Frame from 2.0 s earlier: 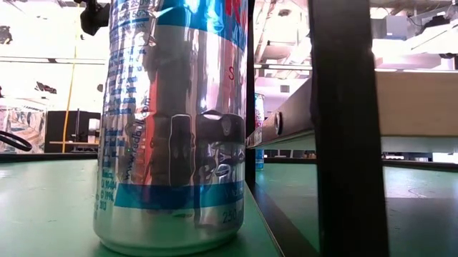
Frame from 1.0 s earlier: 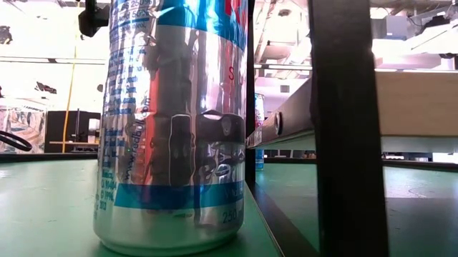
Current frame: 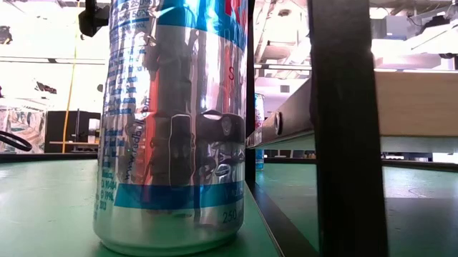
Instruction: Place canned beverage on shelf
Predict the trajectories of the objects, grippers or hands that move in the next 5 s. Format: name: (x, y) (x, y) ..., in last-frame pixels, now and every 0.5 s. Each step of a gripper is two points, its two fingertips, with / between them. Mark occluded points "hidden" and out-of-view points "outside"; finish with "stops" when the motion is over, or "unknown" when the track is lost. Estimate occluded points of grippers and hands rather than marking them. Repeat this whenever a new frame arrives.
robot's left gripper: (137, 23)/outside (137, 23)/outside (138, 22)/outside (138, 22)/outside (140, 25)/outside (141, 22)/outside (143, 25)/outside (141, 30)/(144, 3) stops
robot's right gripper: outside outside outside outside outside (231, 60)/(246, 71) (230, 94)/(251, 102) (222, 110)/(243, 116) (224, 113)/(246, 119) (221, 126)/(243, 129) (221, 110)/(240, 113)

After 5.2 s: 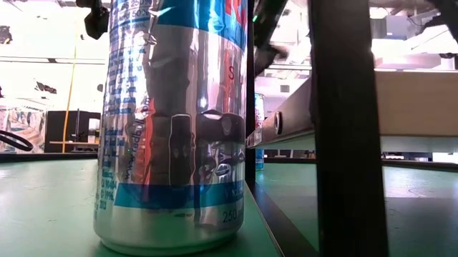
red soda can: hidden hidden (437, 26) (446, 33) (457, 42) (456, 44) (456, 44) (456, 44) (456, 45) (457, 46) hidden
robot's right gripper: (228, 74)/(247, 78) (307, 11)/(339, 24) outside/(441, 5) (457, 35)/outside (448, 36)/outside outside outside/(405, 6) (372, 42)/(372, 42) (405, 80)/(404, 81) (457, 78)/(457, 78) outside

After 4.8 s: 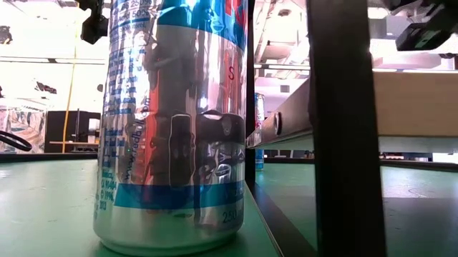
robot's left gripper: (141, 36)/(148, 10) (141, 35)/(149, 9) (137, 40)/(144, 13) (129, 51)/(132, 29) (123, 54)/(115, 35) (126, 51)/(118, 32) (130, 48)/(130, 27) stops
robot's right gripper: outside outside (311, 48)/(312, 49) (242, 40)/(245, 48) (230, 70)/(243, 81) (227, 87)/(241, 95) (226, 87)/(240, 96) (225, 85)/(241, 96) (229, 91)/(244, 100) (233, 100)/(249, 105) (234, 107)/(252, 111)

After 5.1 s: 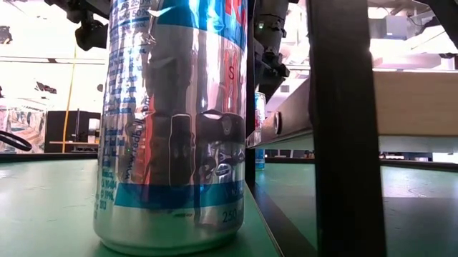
blue and silver Red Bull can: (254, 131) (258, 107) (295, 48) (382, 10) hidden hidden hidden hidden hidden hidden hidden
robot's left gripper: (129, 51)/(130, 29) (129, 51)/(130, 29) (130, 51)/(133, 32) (139, 38)/(143, 26) (141, 35)/(144, 23) (141, 44)/(151, 22) (147, 55)/(158, 34) stops
robot's right gripper: (239, 108)/(255, 111) (246, 92)/(257, 96) (292, 17)/(295, 36) outside outside outside outside outside outside outside outside

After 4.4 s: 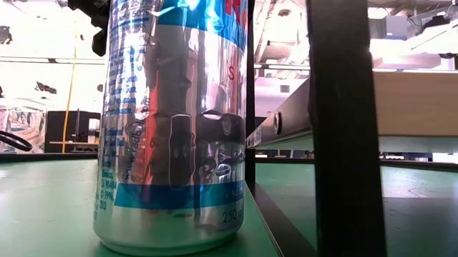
robot's left gripper: (148, 56)/(158, 36) (148, 56)/(158, 35) (148, 56)/(158, 35) (149, 56)/(158, 36) (149, 56)/(158, 36) (149, 56)/(158, 36) (149, 56)/(158, 35) (150, 50)/(156, 25) outside outside outside

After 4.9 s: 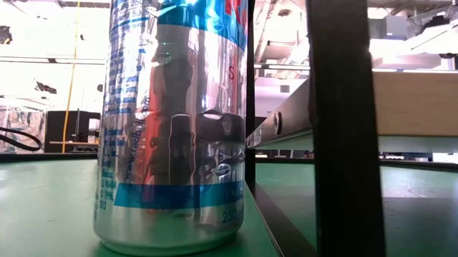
blue and silver Red Bull can: (174, 119) (170, 119) (167, 119) (151, 115) (87, 96) (80, 61) (65, 62) (44, 102) (43, 111) stops
robot's left gripper: outside outside outside outside outside outside (86, 38)/(41, 18) (69, 72)/(21, 55) (76, 75)/(26, 54) (83, 75)/(24, 52) (107, 38)/(54, 6)

